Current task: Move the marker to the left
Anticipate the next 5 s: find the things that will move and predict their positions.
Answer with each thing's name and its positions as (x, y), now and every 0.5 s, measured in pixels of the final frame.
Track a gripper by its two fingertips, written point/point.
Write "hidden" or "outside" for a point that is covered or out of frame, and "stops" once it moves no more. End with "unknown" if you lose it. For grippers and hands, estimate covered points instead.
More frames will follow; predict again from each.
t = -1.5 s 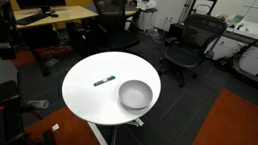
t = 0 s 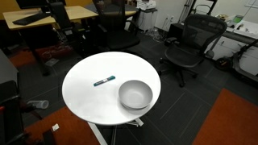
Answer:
teal marker: (104, 81) (104, 81) (104, 81) (104, 81) (104, 81) (104, 81) (104, 81) (104, 81) (105, 81) (106, 81) (107, 70)
gripper: (73, 41)/(67, 33) (92, 51)/(85, 43) (100, 62)/(93, 53) (106, 70)/(99, 61) (109, 75)/(102, 67) (111, 79)/(104, 71) (112, 82)/(106, 74) (112, 84)/(106, 76) (110, 84)/(107, 79) (110, 83)/(108, 81) (111, 70)/(110, 68)

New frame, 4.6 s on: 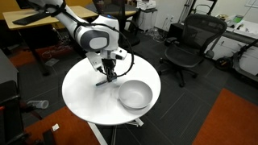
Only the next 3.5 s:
teal marker: (106, 81) (106, 67) (102, 57) (99, 56) (100, 64) (102, 68) stops
gripper: (110, 81)/(109, 80) (110, 66)/(108, 65) (104, 56)/(101, 55) (100, 56)/(97, 55) (101, 61)/(99, 61) (108, 61)/(100, 61) (110, 44)/(96, 44) (103, 30)/(86, 31)

